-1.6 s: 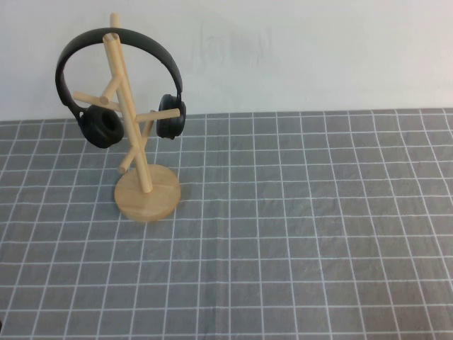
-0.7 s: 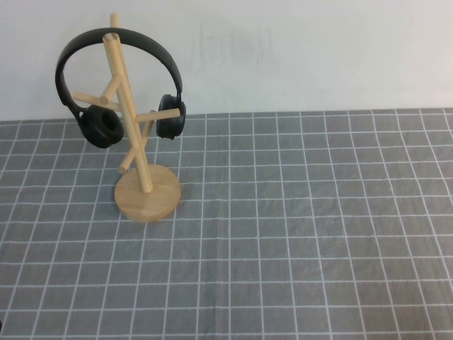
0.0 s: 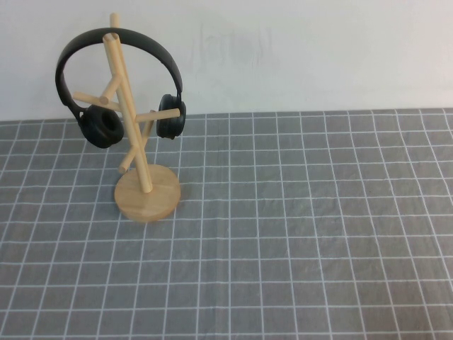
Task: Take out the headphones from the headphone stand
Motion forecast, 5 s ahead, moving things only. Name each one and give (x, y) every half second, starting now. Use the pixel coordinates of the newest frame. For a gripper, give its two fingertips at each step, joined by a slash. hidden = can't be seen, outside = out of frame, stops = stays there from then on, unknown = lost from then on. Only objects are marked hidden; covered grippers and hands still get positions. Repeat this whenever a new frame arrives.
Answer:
black headphones: (120, 89) (120, 89) (120, 89) (120, 89) (120, 89) (120, 89) (121, 89) (130, 91) (131, 84) (136, 85) (132, 51)
wooden headphone stand: (132, 125) (132, 125) (132, 125) (132, 125) (132, 125) (132, 125) (132, 125) (136, 129) (134, 132) (148, 140) (155, 143)
robot's left gripper: outside outside outside outside (15, 72)/(47, 80) (35, 55)/(75, 71) (55, 53)/(83, 65) (69, 52)/(74, 55) (69, 45)/(74, 47) (74, 55)/(78, 57) (62, 22)/(67, 23)

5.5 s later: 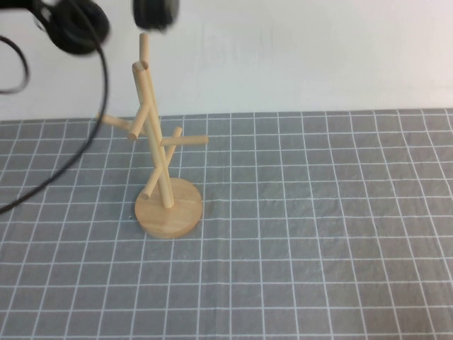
black headphones: (99, 4) (18, 32) (7, 113) (36, 148) (65, 183) (66, 185) (67, 187) stops
robot's left gripper: outside outside outside outside (18, 214)/(23, 210) outside/(16, 182) outside outside outside outside outside

